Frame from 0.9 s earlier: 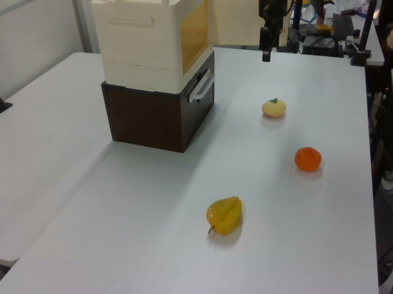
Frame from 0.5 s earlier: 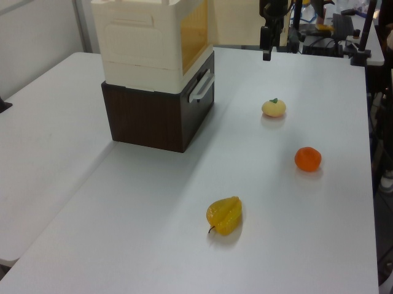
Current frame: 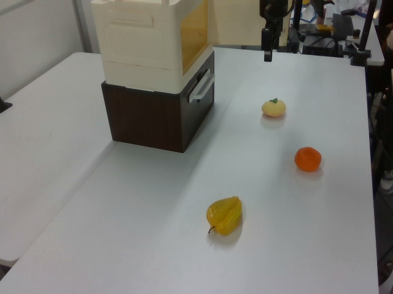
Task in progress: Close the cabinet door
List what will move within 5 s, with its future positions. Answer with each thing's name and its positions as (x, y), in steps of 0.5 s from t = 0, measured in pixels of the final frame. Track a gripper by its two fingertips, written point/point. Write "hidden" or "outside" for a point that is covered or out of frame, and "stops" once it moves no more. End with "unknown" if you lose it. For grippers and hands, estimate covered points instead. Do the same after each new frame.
cream cabinet door: (251, 20) (251, 20) (251, 20) (251, 20) (251, 20) (251, 22) (249, 25) (237, 31) (214, 36) (198, 38) (197, 38)
gripper: (275, 49)/(268, 62) (272, 58)/(271, 59) (271, 46)/(271, 47) (267, 6)/(267, 6) outside outside (262, 1)/(262, 1) (244, 15)/(244, 15) (217, 17)/(217, 17) (207, 13)/(207, 13) (209, 20)/(208, 20)

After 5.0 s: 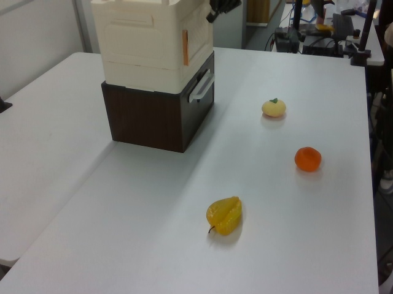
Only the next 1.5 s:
gripper: (210, 23)/(210, 23) (247, 42)/(247, 42) (272, 53)/(272, 53) (280, 50)/(277, 56)

